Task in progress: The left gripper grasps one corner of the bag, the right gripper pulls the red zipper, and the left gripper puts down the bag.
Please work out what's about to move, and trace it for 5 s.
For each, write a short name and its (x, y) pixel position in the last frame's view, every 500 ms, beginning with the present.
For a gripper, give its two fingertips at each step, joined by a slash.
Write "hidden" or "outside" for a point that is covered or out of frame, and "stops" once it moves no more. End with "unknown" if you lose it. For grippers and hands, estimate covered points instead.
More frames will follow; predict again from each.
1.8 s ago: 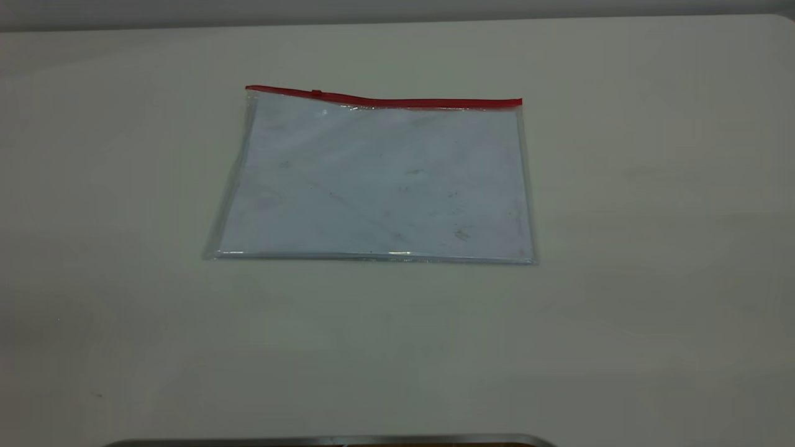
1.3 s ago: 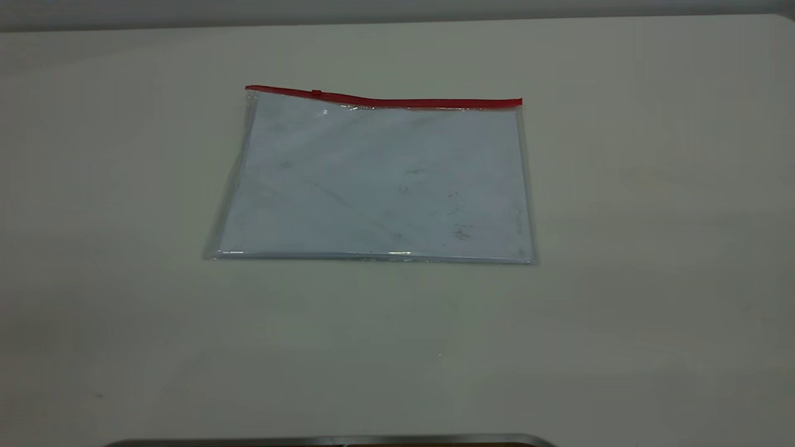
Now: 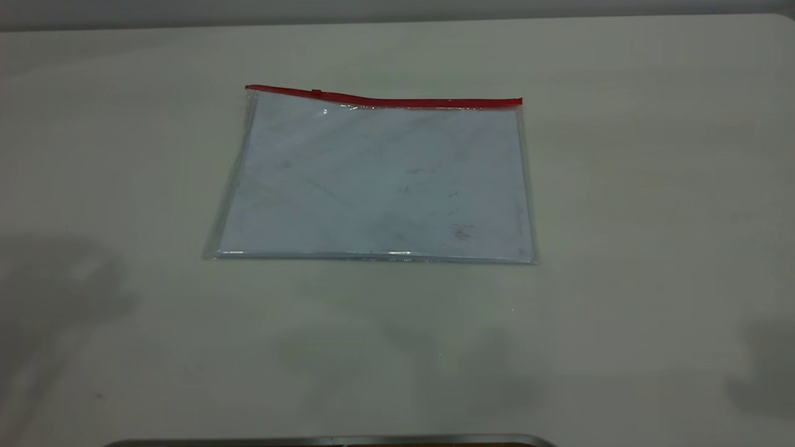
clear plastic bag with red zip strip: (379, 179) (379, 179) (379, 179) (379, 179) (379, 179) (379, 177) (376, 174) (366, 166) (380, 176) (408, 197) (436, 219)
small red zipper slider: (317, 93) (317, 93) (317, 93) (317, 93) (317, 93) (317, 90) (319, 83) (328, 61) (362, 62) (409, 75) (456, 89)
robot's left gripper: outside outside (147, 30)/(182, 23) (209, 90)/(236, 85) (228, 117)/(255, 112) (243, 122)/(269, 114) (262, 111)/(275, 105) (276, 90)/(278, 90) (294, 40)/(294, 42) (367, 85)/(365, 87) (413, 91)/(411, 94)
robot's right gripper: outside outside outside outside outside outside outside outside outside (532, 39)/(568, 17) (479, 95)/(507, 72)

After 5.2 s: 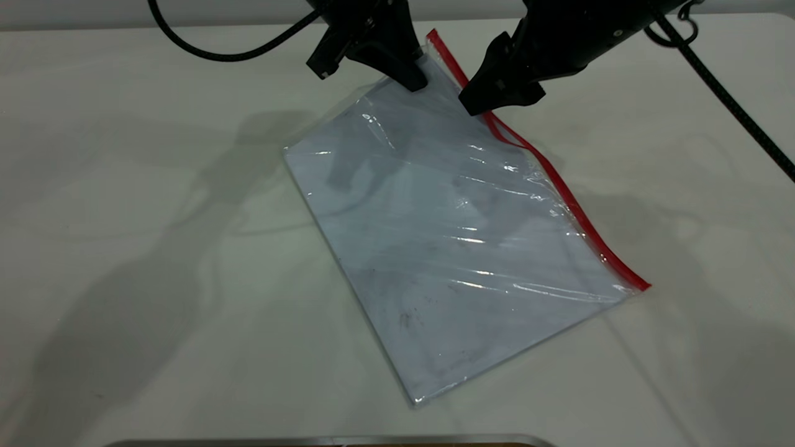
clear plastic bag with red zip strip: (447, 227) (450, 226) (451, 222) (449, 214) (446, 197) (440, 187) (433, 184) (432, 202) (431, 219) stops
small red zipper slider: (475, 94) (483, 92) (490, 91) (492, 91) (520, 110) (565, 158) (609, 214) (613, 229) stops
robot's left gripper: (429, 81)/(426, 85) (438, 74)/(436, 78) (434, 69)/(432, 73) (429, 59)/(427, 62) (418, 49)/(417, 52) (394, 40)/(393, 43) (388, 45)/(387, 48) (386, 48)/(383, 54) (374, 24)/(379, 50) outside outside
robot's right gripper: (469, 101)/(496, 78) (472, 105)/(497, 84) (491, 95)/(496, 91) (496, 92)/(498, 91) (518, 108)/(520, 106) (576, 162)/(578, 161) (616, 225)/(618, 224) (622, 246)/(629, 243) (606, 216)/(647, 197) outside outside

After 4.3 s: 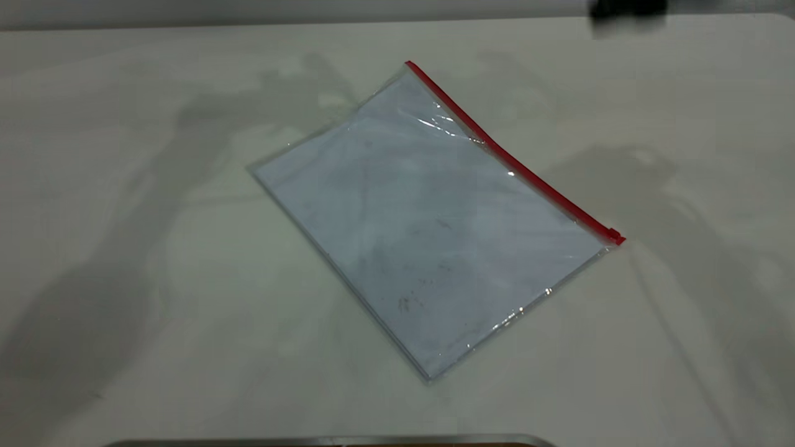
robot's right gripper: (593, 29)/(640, 10) outside outside outside outside outside stops

